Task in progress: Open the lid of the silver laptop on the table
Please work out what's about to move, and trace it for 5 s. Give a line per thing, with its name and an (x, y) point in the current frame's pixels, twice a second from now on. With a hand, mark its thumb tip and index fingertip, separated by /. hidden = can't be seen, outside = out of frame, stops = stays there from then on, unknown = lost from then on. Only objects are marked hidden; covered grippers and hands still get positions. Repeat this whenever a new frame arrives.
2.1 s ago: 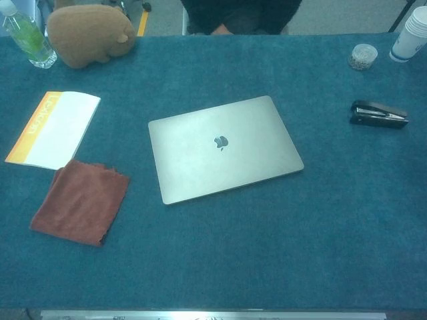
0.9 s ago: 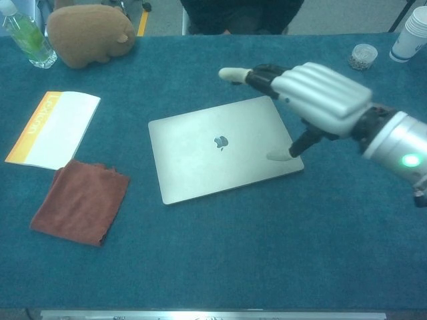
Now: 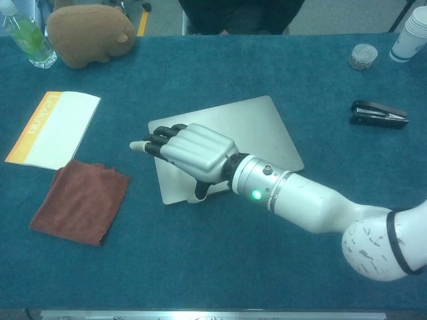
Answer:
silver laptop: (222, 147) (222, 147) (222, 146) (222, 143) (222, 137) stops
right robot hand: (189, 201)/(132, 145) (186, 207)/(129, 158) (182, 205)/(128, 157) (177, 198)/(128, 148) (176, 185)/(129, 132) (185, 172)/(135, 115) (210, 160)/(161, 100) (225, 165)/(180, 106) (250, 163)/(208, 105) (283, 147)/(247, 91) (297, 140)/(264, 85)

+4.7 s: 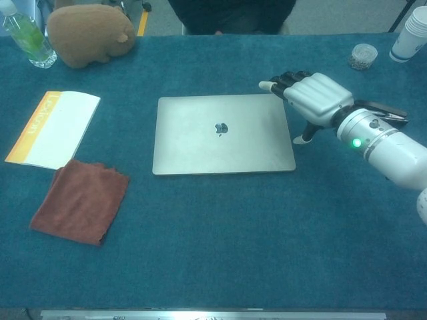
silver laptop: (223, 135) (223, 135) (223, 135) (223, 135) (220, 135) (211, 134) (198, 133) (194, 133) stops
right robot hand: (295, 141)/(261, 85) (299, 139)/(266, 85) (301, 138)/(268, 85) (298, 140)/(265, 88) (292, 141)/(256, 89) (282, 141)/(246, 88) (268, 140)/(231, 87) (264, 140)/(227, 83) (229, 155)/(190, 95) (200, 171)/(158, 113) (192, 177)/(149, 122)

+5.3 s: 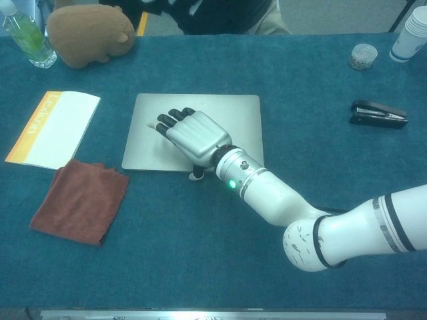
silver laptop: (194, 133) (194, 133) (193, 130) (192, 125) (192, 119) (192, 113) (192, 110) (193, 108) (193, 106) stops
left robot hand: outside outside outside outside outside outside outside (39, 171)/(75, 133) (63, 172)/(102, 139) (94, 168)/(134, 140) (114, 163)/(151, 138)
right robot hand: (191, 177)/(149, 125) (191, 175)/(150, 123) (185, 167)/(147, 121) (181, 154)/(145, 113) (181, 139)/(144, 97) (181, 125)/(143, 82) (182, 115)/(143, 72) (182, 107)/(143, 63) (183, 102)/(145, 57) (184, 99)/(146, 55) (185, 98)/(147, 54)

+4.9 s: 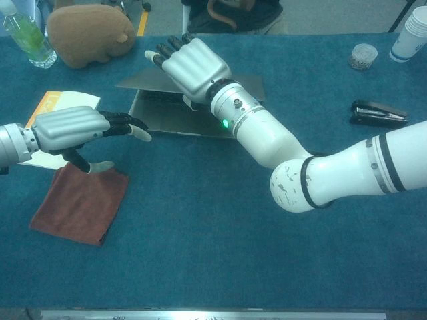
silver laptop: (194, 103) (194, 103) (193, 104) (193, 104) (193, 101) (194, 87) (195, 74) (196, 68) stops
left robot hand: (111, 164)/(149, 139) (124, 158)/(159, 135) (131, 155)/(164, 132) (135, 154)/(166, 131) (134, 155)/(165, 133) (134, 155)/(165, 133) (131, 154)/(163, 132) (131, 154)/(163, 132) (131, 154)/(162, 131) (122, 146)/(154, 122) (91, 117)/(121, 85)
right robot hand: (185, 98)/(147, 54) (185, 97)/(146, 54) (182, 98)/(143, 54) (183, 94)/(144, 49) (191, 75)/(155, 28) (205, 45)/(172, 0) (218, 25)/(187, 0) (229, 10)/(199, 0) (239, 4)/(208, 0) (239, 4)/(212, 0) (266, 3)/(251, 0)

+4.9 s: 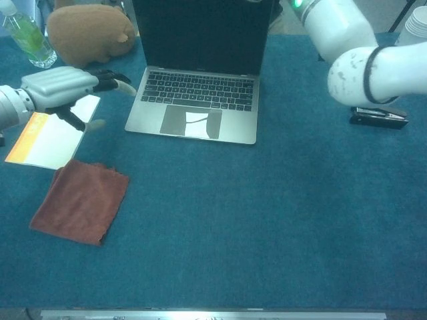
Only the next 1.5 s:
left robot hand: (103, 123)/(134, 93) (45, 92)/(68, 51) outside outside
right robot hand: (249, 0)/(234, 0) (332, 14)/(320, 0) (399, 55)/(396, 0) outside

